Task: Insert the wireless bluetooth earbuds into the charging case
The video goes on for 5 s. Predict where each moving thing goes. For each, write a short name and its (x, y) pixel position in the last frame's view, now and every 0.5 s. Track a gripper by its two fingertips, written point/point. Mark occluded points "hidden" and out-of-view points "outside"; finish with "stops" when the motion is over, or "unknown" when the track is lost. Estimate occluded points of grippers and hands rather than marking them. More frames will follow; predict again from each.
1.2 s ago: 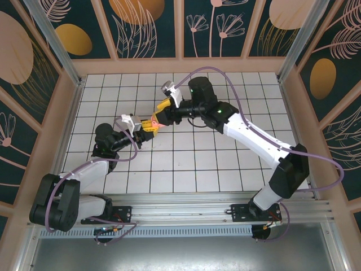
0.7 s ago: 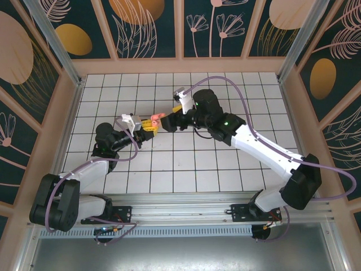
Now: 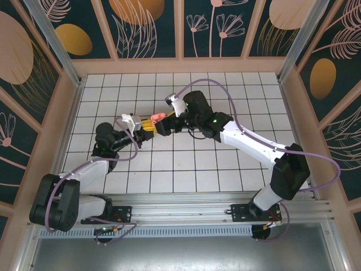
pink charging case: (157, 119) (157, 119) (157, 119) (158, 120) (159, 121) (166, 119) (180, 115) (197, 119) (206, 125) stops
robot's left gripper: (156, 124)/(158, 126) (156, 124)/(157, 126) (156, 124)/(158, 126) (158, 125)/(159, 128) (158, 124)/(159, 127) (161, 119)/(162, 120) (175, 112)/(176, 112) (200, 127)/(201, 126) (204, 127)/(205, 126) (194, 128)/(203, 124) (140, 110)/(158, 105)
robot's right gripper: (156, 126)/(168, 117) (158, 122)/(171, 115) (158, 123)/(170, 115) (163, 118)/(170, 112) (161, 120)/(164, 114) (182, 104)/(189, 104) (210, 111)/(219, 118) (217, 114)/(225, 122) (217, 117)/(225, 125) (218, 116)/(226, 124) (230, 111)/(245, 120)

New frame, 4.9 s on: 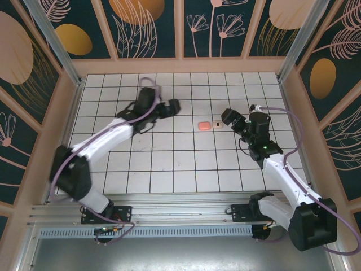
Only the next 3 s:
robot's left gripper: (160, 109)/(177, 106) (102, 131)/(123, 126) (87, 141)/(107, 133) (93, 135)/(114, 130) (92, 123)/(113, 118) (96, 123)/(116, 120) (96, 124)/(116, 121)
robot's right gripper: (226, 112)/(240, 122) (245, 122)/(263, 129) (247, 130)/(266, 134) (241, 125)/(260, 126) (241, 122)/(260, 123) stops

